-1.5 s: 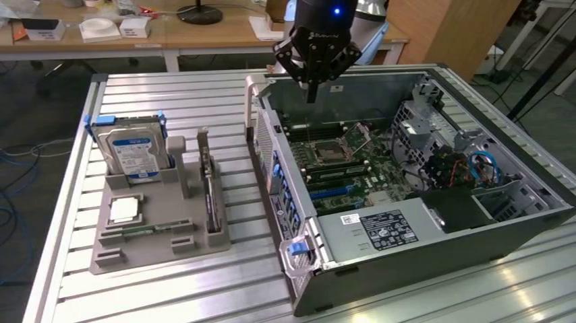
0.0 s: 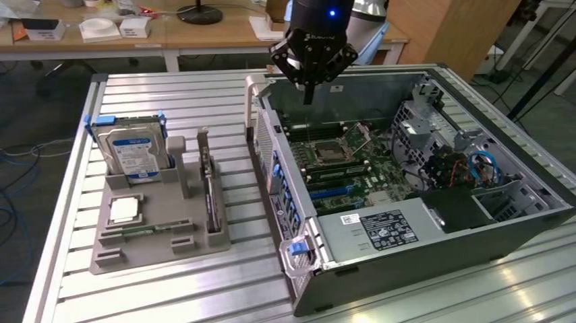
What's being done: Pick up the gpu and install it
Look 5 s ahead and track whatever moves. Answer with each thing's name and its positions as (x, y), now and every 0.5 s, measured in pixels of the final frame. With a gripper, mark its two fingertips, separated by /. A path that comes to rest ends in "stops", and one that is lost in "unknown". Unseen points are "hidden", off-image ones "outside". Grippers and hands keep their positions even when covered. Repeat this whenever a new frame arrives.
gripper: (305, 102)/(305, 102) (304, 102)/(304, 102) (302, 103)/(302, 103) (297, 104)/(297, 104) (294, 104)/(294, 104) (292, 105)/(292, 105) (290, 105)/(290, 105) (289, 106)/(288, 106) (287, 106)/(287, 106) stops

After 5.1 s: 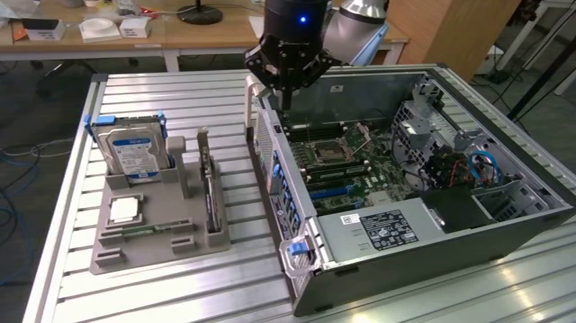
gripper: (284, 107)/(283, 107) (282, 108)/(282, 108) (281, 108)/(280, 108) (279, 109)/(279, 109) (278, 109)/(277, 109) (276, 110)/(276, 110) (275, 110)/(274, 110) (273, 111)/(273, 111) stops

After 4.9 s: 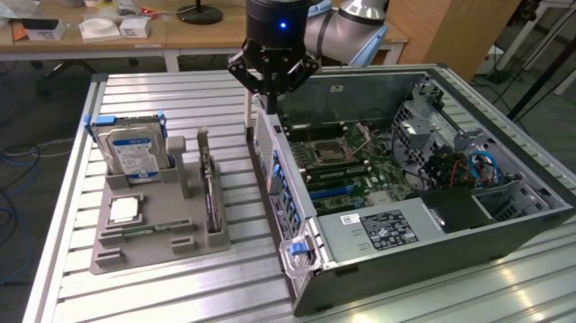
gripper: (270, 112)/(269, 112) (268, 112)/(268, 112) (267, 113)/(266, 113) (263, 114)/(263, 114) (256, 115)/(256, 115) (245, 117)/(244, 117) (232, 118)/(231, 118) (219, 120)/(219, 120) (207, 122)/(206, 122) (200, 123)/(199, 123) (200, 123)/(199, 123)

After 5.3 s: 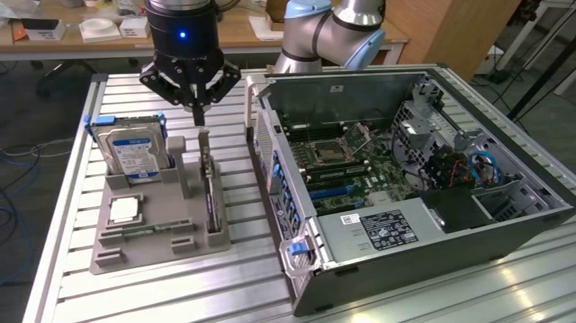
gripper: (200, 123)/(199, 123) (200, 123)/(199, 123) (200, 123)/(199, 123) (200, 123)/(199, 123) (206, 123)/(193, 124) (211, 122)/(188, 123) stops

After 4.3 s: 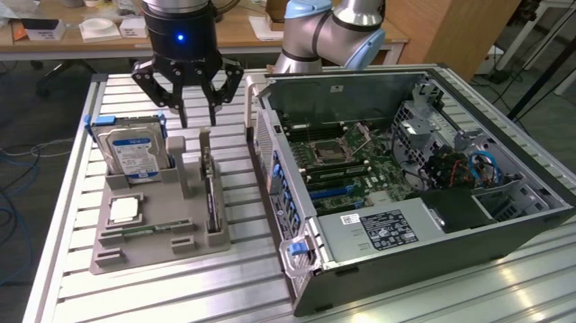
gripper: (212, 123)/(186, 125) (211, 125)/(186, 126) (211, 126)/(186, 128) (211, 128)/(186, 130) (211, 131)/(186, 133) (211, 135)/(186, 137) (212, 139)/(187, 141) (212, 144)/(187, 146) (213, 147)/(188, 149) stops

